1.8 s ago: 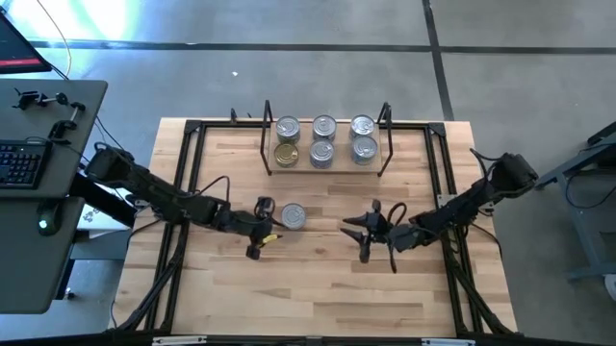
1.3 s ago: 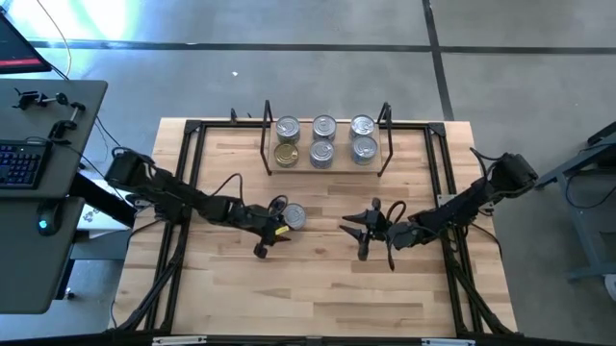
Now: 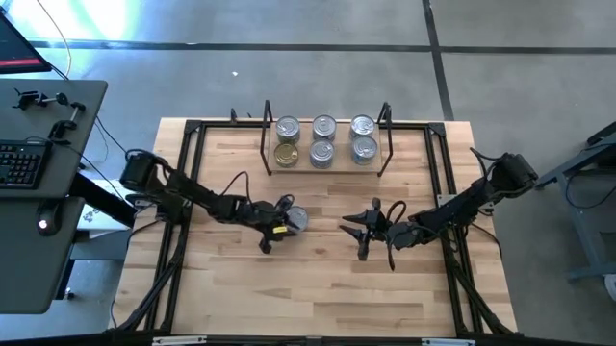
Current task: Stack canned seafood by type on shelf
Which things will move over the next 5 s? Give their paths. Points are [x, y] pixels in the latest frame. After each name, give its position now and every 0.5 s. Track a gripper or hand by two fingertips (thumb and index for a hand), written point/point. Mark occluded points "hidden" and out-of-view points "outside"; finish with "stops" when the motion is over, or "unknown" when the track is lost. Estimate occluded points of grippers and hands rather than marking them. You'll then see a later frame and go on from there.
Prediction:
silver pull-tab can: [296, 219] [319, 222] [319, 222] [319, 222] [321, 221] [314, 220] [302, 214] [294, 191] [287, 156] stops
robot's left gripper: [299, 228]/[296, 234] [319, 235]/[319, 236] [312, 234]/[311, 236] [310, 223]/[304, 230] [313, 225]/[309, 229] [310, 229]/[310, 229] [298, 225]/[298, 225] [297, 203]/[297, 203] [292, 163]/[292, 163] [290, 158]/[290, 158] [289, 159]/[289, 159]

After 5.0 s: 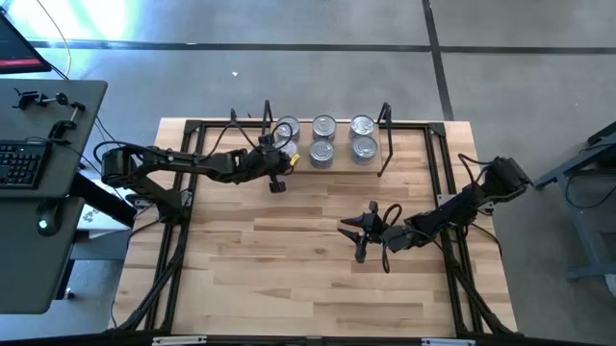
robot's left gripper: [289, 159]/[289, 159] [290, 156]/[291, 161] [285, 168]/[286, 172] [255, 185]/[255, 185] [233, 176]/[233, 176] [228, 176]/[228, 176] [241, 190]/[241, 190] stops
robot's right gripper: [338, 229]/[340, 222] [338, 229]/[340, 222] [345, 219]/[346, 212] [372, 216]/[371, 208] [384, 208]/[383, 205] [388, 206]/[388, 205] [388, 208]/[388, 208] [389, 208]/[389, 208] [388, 205]/[388, 205] [390, 213]/[390, 213] [388, 208]/[388, 208]

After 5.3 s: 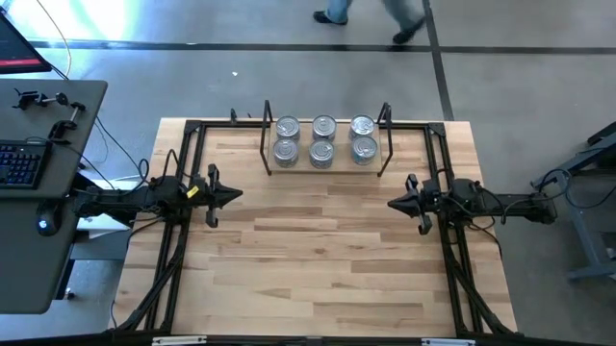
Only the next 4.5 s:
human hand: outside outside outside outside outside outside outside [12, 236]/[24, 221] [23, 217]/[41, 202] [23, 217]/[42, 202]

